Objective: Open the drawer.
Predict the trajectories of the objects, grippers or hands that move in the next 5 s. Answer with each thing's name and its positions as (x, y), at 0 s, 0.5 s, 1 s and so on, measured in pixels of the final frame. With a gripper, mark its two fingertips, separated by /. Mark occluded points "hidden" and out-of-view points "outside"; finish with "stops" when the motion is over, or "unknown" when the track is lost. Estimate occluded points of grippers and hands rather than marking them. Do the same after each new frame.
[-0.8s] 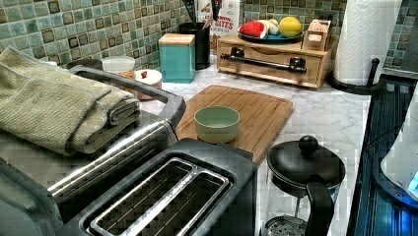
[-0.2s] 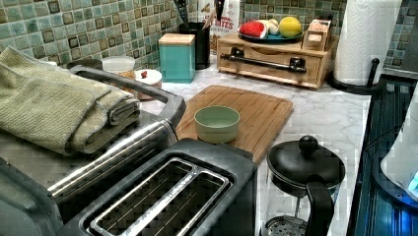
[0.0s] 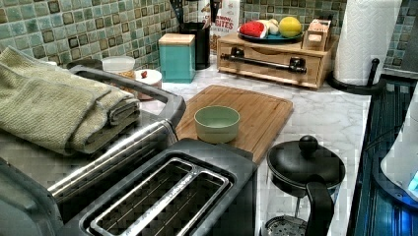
black robot gripper: (182, 27)/(214, 21) (207, 40)/(227, 33) (234, 55)/(248, 38) (246, 48)/(260, 35) (243, 53)/(257, 38) (245, 65)/(257, 49) (251, 77)/(262, 61) (250, 83)/(262, 67) (247, 83)/(261, 68) (243, 81)/(260, 67) (232, 89)/(250, 75)

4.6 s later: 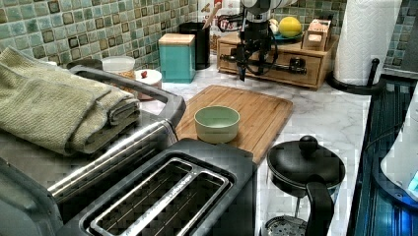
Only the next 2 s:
wooden drawer with black handle: (272, 59) (264, 66) (257, 73) (253, 76) (253, 76)
black robot gripper: (242, 81)/(259, 67) (230, 91)/(247, 76) (217, 101)/(235, 86) (212, 105)/(230, 89) (212, 105)/(230, 89)

